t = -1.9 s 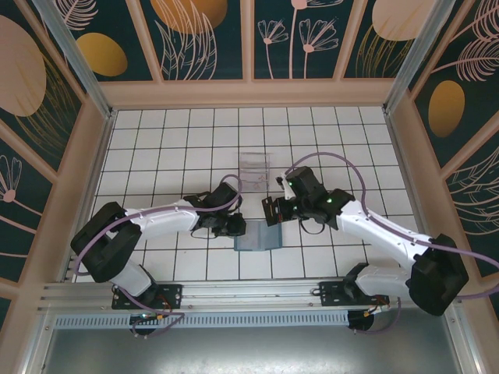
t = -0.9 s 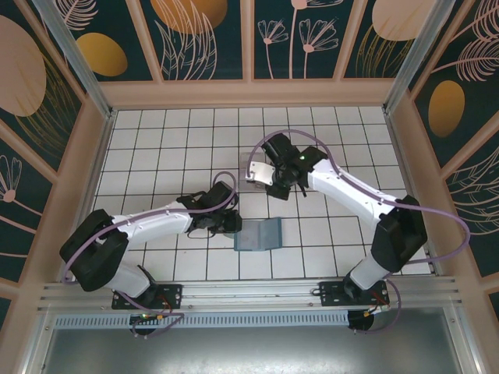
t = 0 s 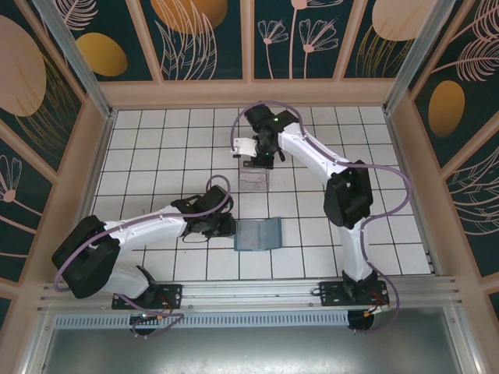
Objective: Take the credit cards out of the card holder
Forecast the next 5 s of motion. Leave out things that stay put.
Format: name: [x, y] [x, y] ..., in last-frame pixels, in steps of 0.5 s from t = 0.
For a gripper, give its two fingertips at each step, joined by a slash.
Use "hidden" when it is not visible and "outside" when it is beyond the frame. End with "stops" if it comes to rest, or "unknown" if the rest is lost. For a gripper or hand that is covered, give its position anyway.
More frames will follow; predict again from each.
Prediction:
robot's left gripper: [229, 228]/[234, 228] [227, 229]/[232, 228] [227, 229]/[232, 229] [227, 229]/[232, 229] [227, 229]/[231, 229] [226, 224]/[230, 224] [223, 212]/[227, 211] [223, 203]/[227, 202] [207, 196]/[211, 195] [203, 201]/[207, 199] [202, 201]/[207, 200]
robot's right gripper: [256, 161]/[256, 160] [252, 160]/[252, 160] [253, 168]/[253, 168] [253, 168]/[253, 165] [255, 161]/[255, 157] [255, 154]/[256, 151] [260, 174]/[260, 173] [250, 197]/[255, 197] [236, 218]/[244, 219] [230, 229]/[240, 230] [231, 232]/[241, 233]

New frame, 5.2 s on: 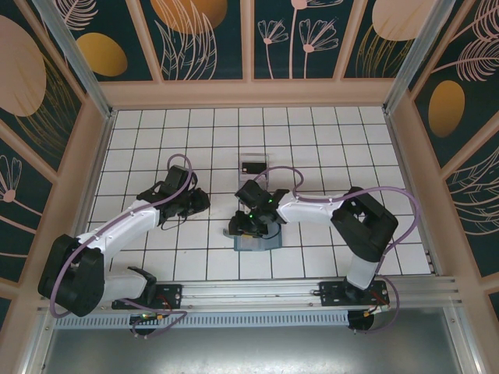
robot's left gripper: [202, 202]/[207, 200] [202, 202]/[207, 200] [202, 202]/[207, 200] [203, 202]/[207, 200] [203, 201]/[207, 200] [204, 202]/[208, 200] [204, 202]/[209, 201] [207, 204]/[211, 203] [217, 204]/[221, 203] [235, 216]/[237, 215] [248, 228]/[248, 228]
robot's right gripper: [231, 233]/[241, 233] [236, 233]/[247, 233] [240, 234]/[253, 232] [247, 232]/[262, 229] [253, 229]/[269, 226] [259, 231]/[276, 227] [272, 233]/[289, 230] [274, 235]/[291, 232] [267, 226]/[283, 223] [257, 226]/[268, 227] [258, 222]/[264, 223]

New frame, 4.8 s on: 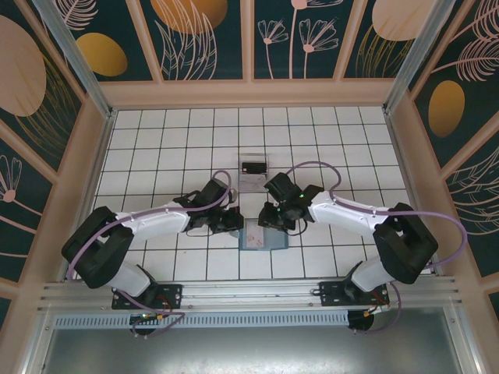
robot's right gripper: [260, 223]/[267, 224] [256, 221]/[262, 222] [250, 223]/[257, 225] [252, 229]/[259, 231] [253, 229]/[260, 231] [256, 229]/[264, 231] [260, 228]/[268, 229] [265, 229]/[272, 231] [266, 233]/[271, 234] stops

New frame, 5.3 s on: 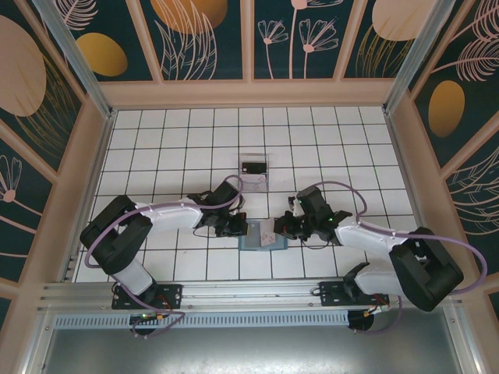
pale pink credit card: [267, 232] [271, 218] [274, 204] [274, 187] [267, 178] [259, 175] [255, 175] stops
robot's left gripper: [246, 232]/[246, 232] [246, 232]/[246, 232] [244, 232]/[244, 232] [239, 232]/[241, 232] [235, 228]/[238, 228] [230, 228]/[234, 228] [229, 228]/[232, 227] stops
robot's right gripper: [272, 228]/[273, 229] [275, 222]/[275, 222] [278, 202]/[278, 202] [272, 182]/[272, 182] [265, 175]/[265, 174] [258, 171]/[258, 171] [253, 172]/[253, 171] [252, 178]/[252, 178] [252, 178]/[252, 170] [256, 173]/[256, 164] [254, 176]/[256, 167]

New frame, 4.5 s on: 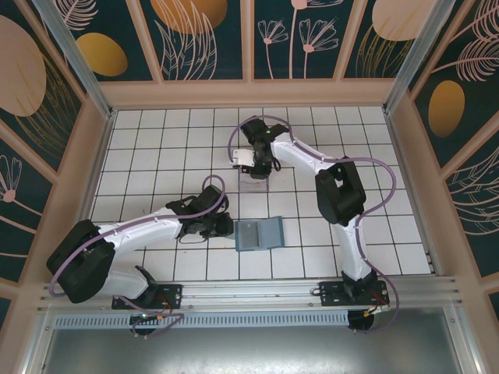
blue card holder: [260, 234] [260, 234] [260, 234] [260, 234] [260, 234] [260, 234] [260, 234] [260, 234] [264, 234] [268, 234] [272, 234]
dark grey credit card: [249, 235] [249, 235] [249, 235] [249, 235] [249, 235] [249, 235] [249, 235] [250, 235] [255, 235] [259, 235] [263, 233]
robot's left gripper: [228, 228]/[232, 227] [226, 226]/[230, 225] [219, 215]/[223, 214] [213, 206]/[217, 205] [208, 203]/[212, 202] stops
robot's right gripper: [256, 173]/[256, 164] [254, 176]/[256, 167] [254, 187]/[257, 185] [240, 210]/[246, 210] [231, 227]/[238, 228] [230, 233]/[239, 233] [234, 234]/[242, 234] [237, 234]/[248, 233] [247, 234]/[259, 231] [254, 233]/[267, 229] [261, 231]/[276, 227]

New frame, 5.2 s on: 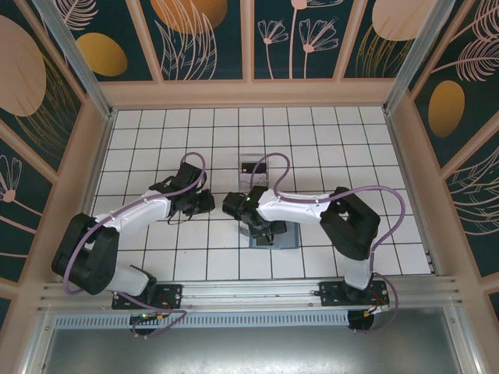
blue card holder: [274, 234] [274, 234] [274, 235] [256, 235] [247, 234] [252, 234] [260, 234] [264, 234] stops
dark grey credit card: [264, 233] [264, 233] [264, 234] [247, 232] [237, 234] [243, 234] [251, 234] stops
robot's left gripper: [208, 204]/[211, 203] [208, 204]/[212, 203] [208, 204]/[212, 203] [212, 205]/[215, 204] [229, 216]/[232, 215] [234, 223]/[237, 222] [234, 224]/[237, 224] [235, 226]/[238, 226] [240, 224]/[242, 224] [247, 229]/[249, 228] [251, 229]/[252, 229]
robot's right gripper: [263, 231]/[277, 227] [271, 232]/[281, 231] [275, 237]/[278, 237] [257, 234]/[258, 234] [243, 235]/[243, 236] [251, 234]/[257, 234] [261, 233]/[271, 232] [270, 232]/[282, 231] [277, 233]/[290, 231] [269, 220]/[282, 219] [273, 219]/[278, 219]

